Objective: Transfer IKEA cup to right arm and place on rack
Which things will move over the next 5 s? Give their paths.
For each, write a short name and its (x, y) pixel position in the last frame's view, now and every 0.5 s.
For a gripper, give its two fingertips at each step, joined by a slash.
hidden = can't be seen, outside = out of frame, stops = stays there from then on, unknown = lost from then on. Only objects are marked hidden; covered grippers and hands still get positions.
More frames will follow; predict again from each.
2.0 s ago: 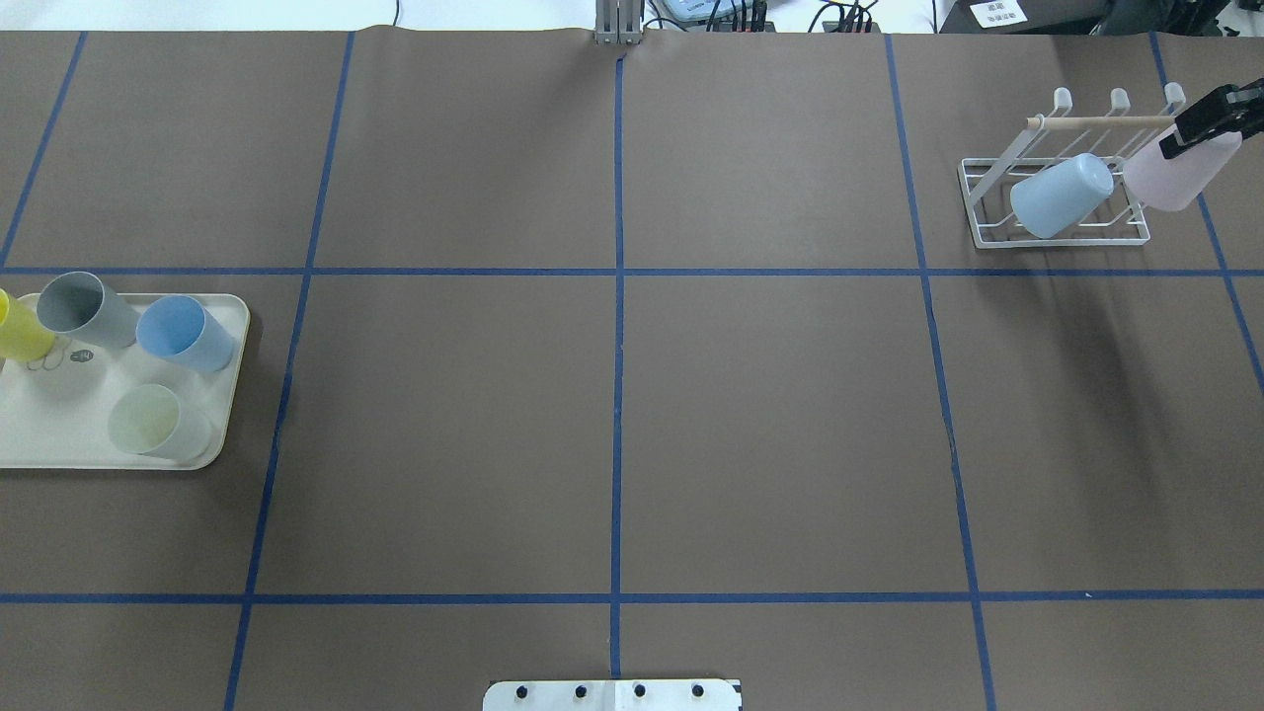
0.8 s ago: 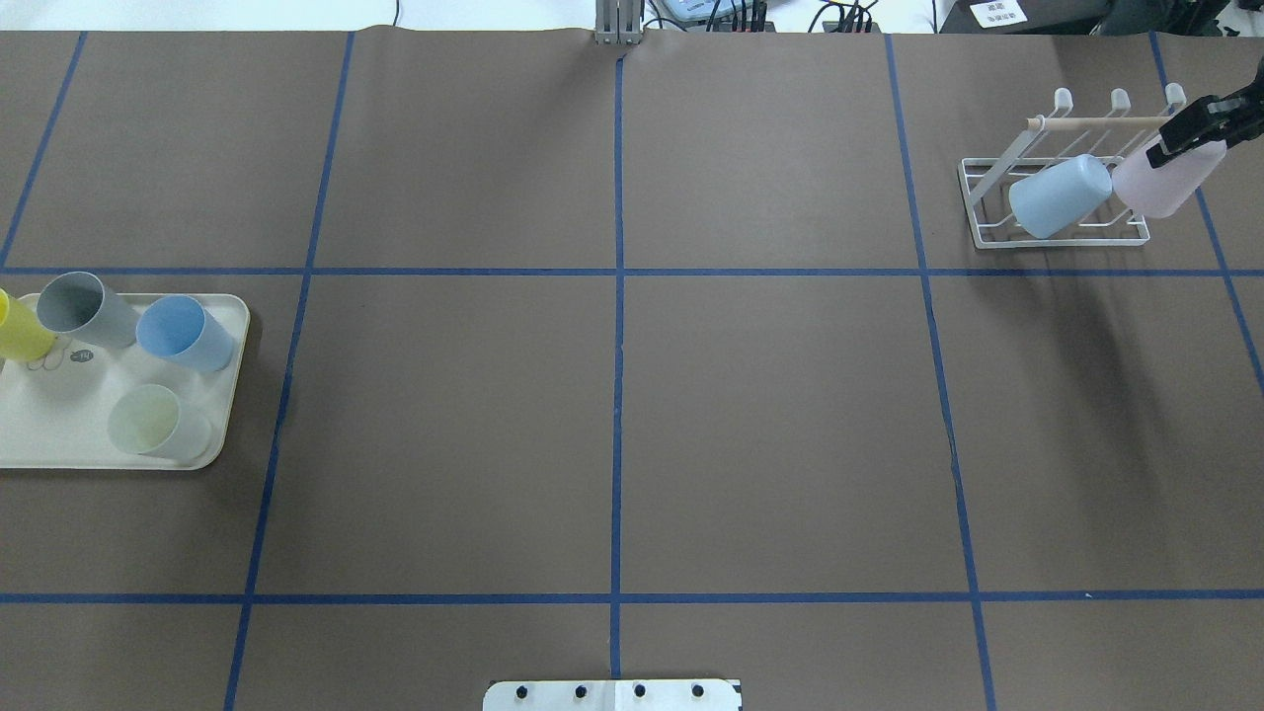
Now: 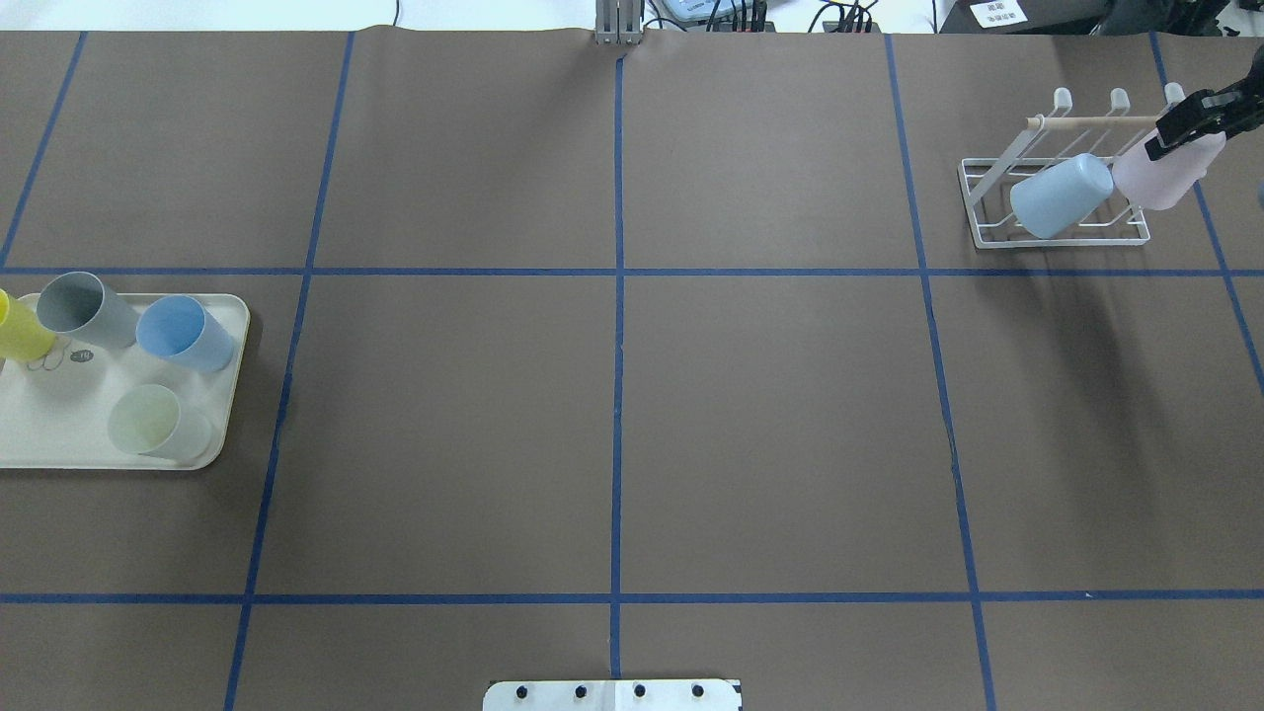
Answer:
pink cup: (1167, 168) (1157, 173) (1124, 190) stops
robot's left gripper: outside outside outside outside outside outside/(11, 271) (48, 364)/(120, 354) (93, 392)/(146, 388) (94, 407)/(143, 403) (99, 421)/(140, 418) (115, 429)/(133, 428)
robot's right gripper: (1150, 152)/(1200, 142) (1139, 159)/(1188, 147) (1122, 152)/(1192, 134) (1117, 149)/(1186, 132) (1135, 167)/(1206, 151) (1149, 195)/(1218, 180) (1153, 201)/(1222, 186) (1157, 208)/(1226, 192) stops

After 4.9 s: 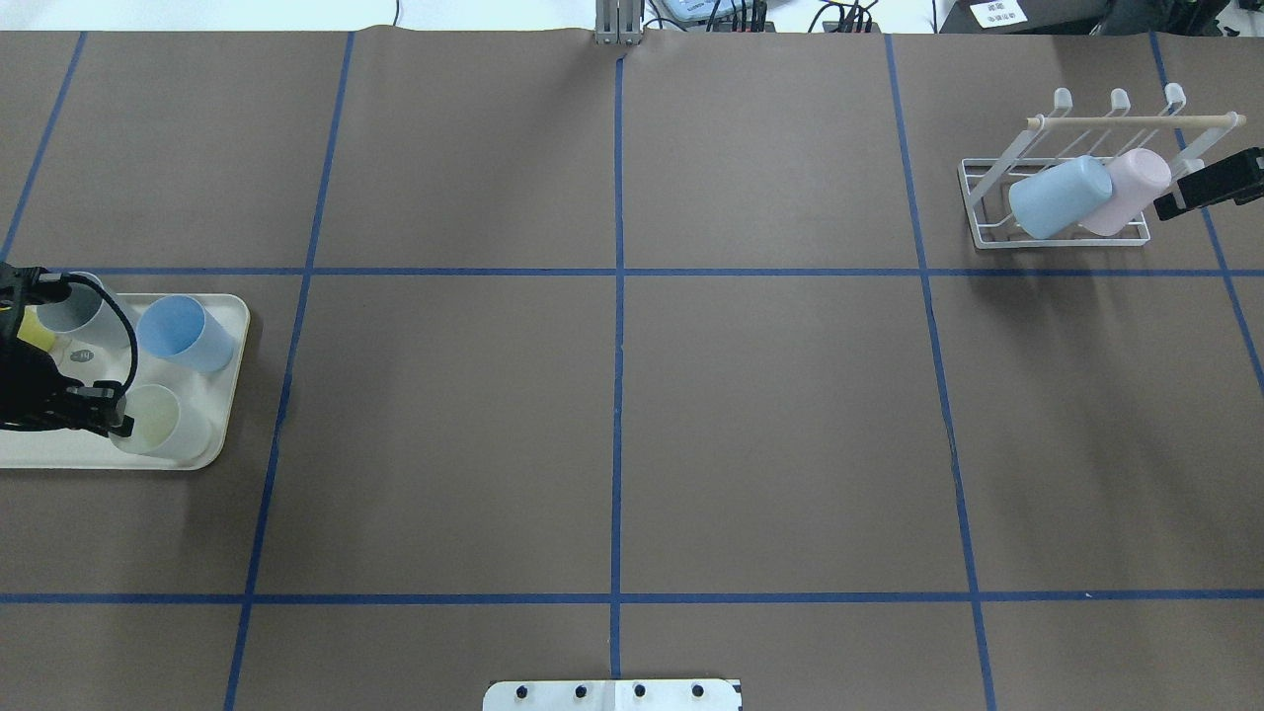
white cup: (158, 423) (174, 421) (270, 395) (421, 352) (573, 309) (613, 277) (605, 239) (593, 219) (591, 209) (612, 227) (637, 250)
robot's left gripper: (108, 428)/(138, 426) (134, 427)/(136, 426) (188, 392)/(190, 391) (377, 317)/(379, 316) (552, 330)/(554, 328) (585, 314)/(585, 312) (579, 284)/(579, 281) (571, 271)/(570, 268) (569, 266)/(568, 262) (594, 281)/(593, 278) (626, 322)/(625, 318)
robot's right gripper: (1159, 211)/(1228, 196) (1157, 207)/(1226, 192) (1126, 189)/(1196, 179) (1048, 179)/(1108, 184) (968, 182)/(1013, 205) (890, 200)/(917, 236) (795, 219)/(803, 272) (737, 212)/(733, 281) (715, 211)/(709, 285) (711, 211)/(705, 286) (702, 208)/(696, 284)

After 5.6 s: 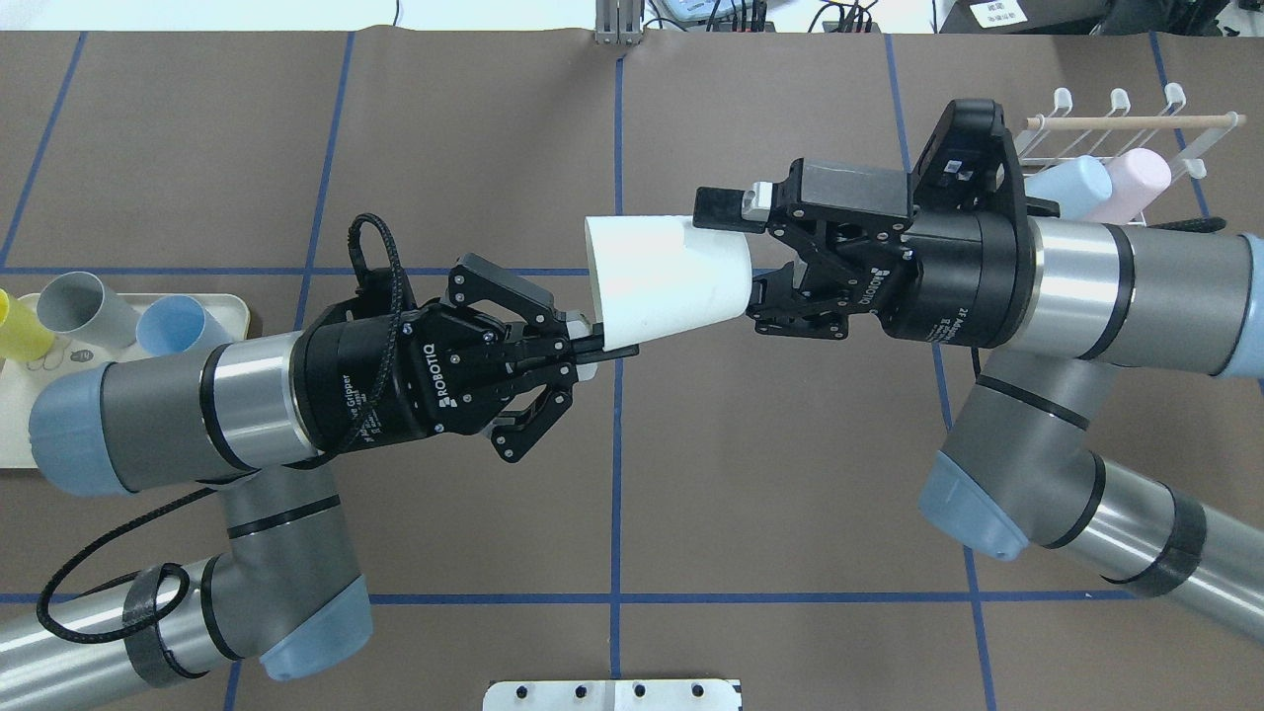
white cup: (668, 278) (667, 278) (669, 272) (768, 215) (867, 157) (967, 100) (1051, 118) (1134, 140) (1217, 163) (1246, 175) (1262, 188)
robot's left gripper: (639, 335)/(638, 332) (640, 332)/(640, 328) (630, 329)/(614, 269) (548, 284)/(502, 157) (481, 275)/(457, 187) (419, 255)/(435, 198) (377, 220)/(405, 171) (355, 197)/(385, 146) (344, 185)/(374, 135) (281, 162)/(319, 124) (157, 138)/(219, 122)
robot's right gripper: (694, 210)/(689, 284) (681, 223)/(678, 277) (687, 229)/(682, 282) (730, 193)/(721, 245) (824, 147)/(831, 182) (956, 74)/(987, 95) (1106, 80)/(1143, 92) (1181, 107)/(1219, 115) (1227, 139)/outside (1262, 155)/outside outside

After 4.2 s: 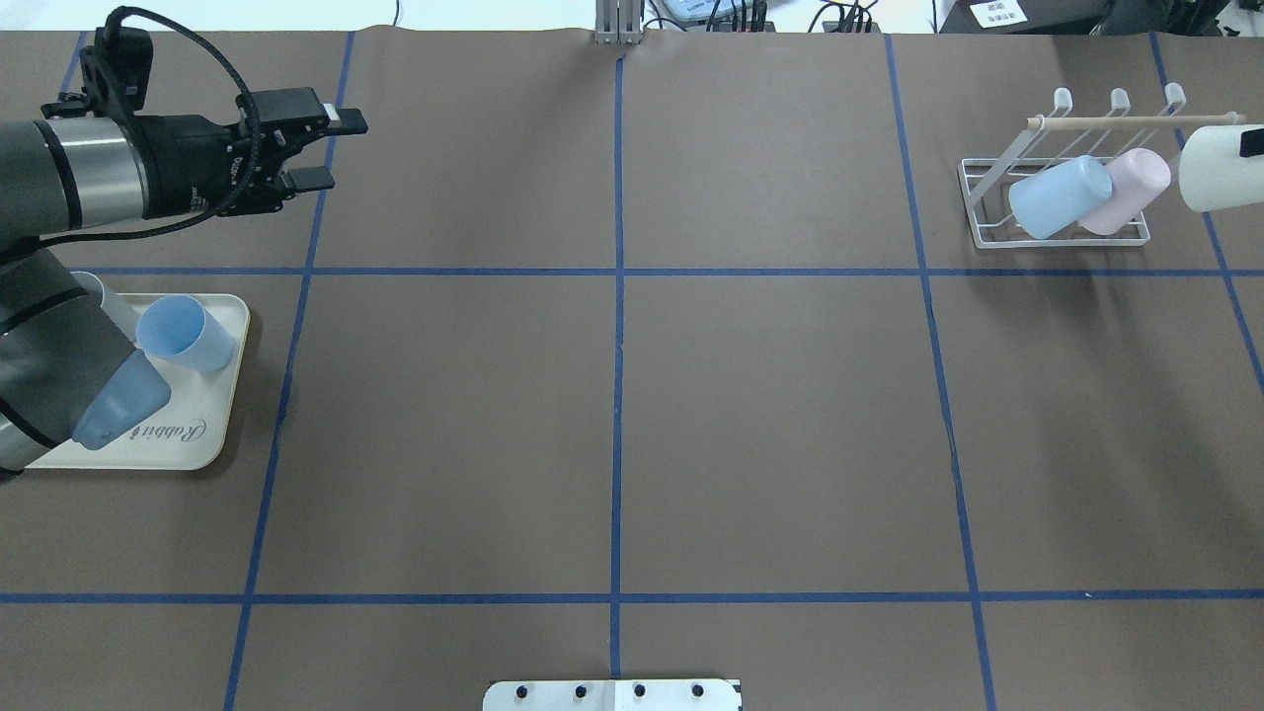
white cup: (1236, 168) (1253, 181) (1262, 196) (1262, 201) (1262, 184) (1257, 158) (1243, 168) (1233, 165) (1225, 164) (1221, 166) (1216, 172)
robot's left gripper: (331, 174)/(361, 124) (227, 151)/(273, 123) (108, 133)/(182, 125) (19, 149)/(107, 156) (14, 154)/(103, 161) (16, 155)/(105, 162) stops
robot's right gripper: (1242, 145)/outside outside outside outside outside (1255, 137)/outside (1238, 151)/outside (1220, 152)/outside (1209, 146)/(1257, 131) (1205, 150)/(1251, 135) (1194, 159)/(1241, 142)

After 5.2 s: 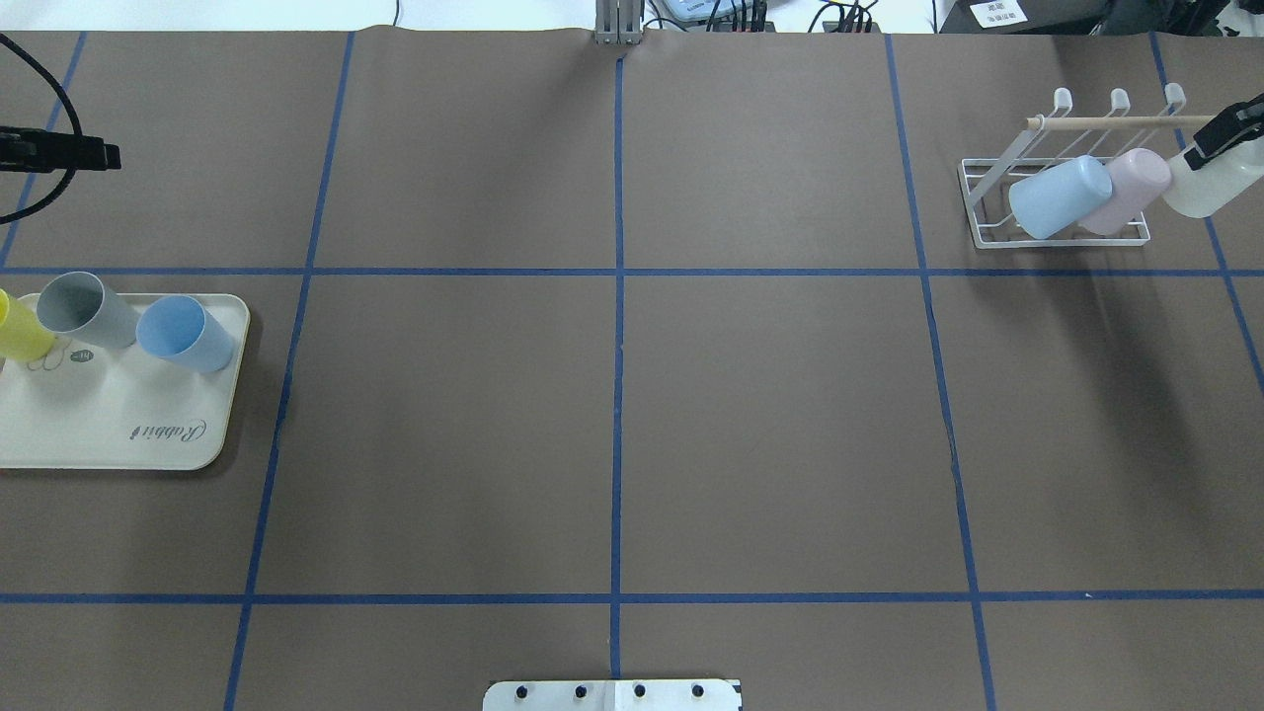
white cup: (1215, 174) (1186, 188) stops
robot's left gripper: (24, 151)/(113, 156) (24, 150)/(113, 155) (16, 157)/(105, 164) outside/(53, 215) outside outside outside outside outside outside outside
robot's right gripper: (1190, 161)/(1236, 144) (1174, 152)/(1228, 133) (1174, 140)/(1240, 117) (1201, 150)/outside (1239, 193)/outside (1255, 216)/outside stops

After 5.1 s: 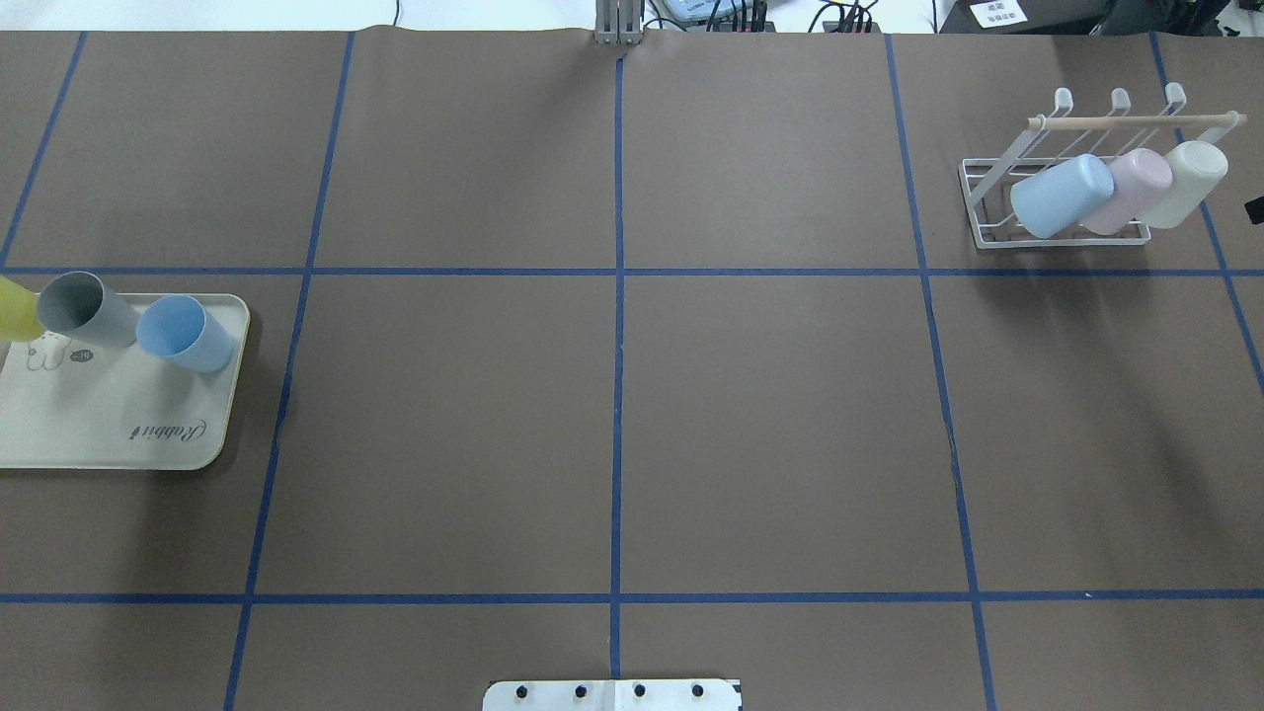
yellow cup: (6, 306) hidden hidden (128, 103) (321, 130) (517, 189) (609, 265) (626, 293) (635, 316) (647, 336) (658, 346)
robot's left gripper: outside outside outside (80, 129)/(82, 127) (283, 158)/(284, 156) (503, 228)/(504, 225) (592, 322)/(592, 320) (600, 335)/(600, 332) (611, 357)/(611, 354) (631, 387)/(630, 384) (639, 392)/(639, 389)
robot's right gripper: (1250, 214)/outside (1236, 204)/outside (1192, 183)/(1262, 178) (1129, 172)/(1190, 184) (1054, 188)/(1102, 213) (979, 210)/(1016, 238) (925, 245)/(948, 276) (846, 285)/(855, 321) (749, 301)/(753, 347) (721, 278)/(722, 334) (709, 299)/(709, 352)

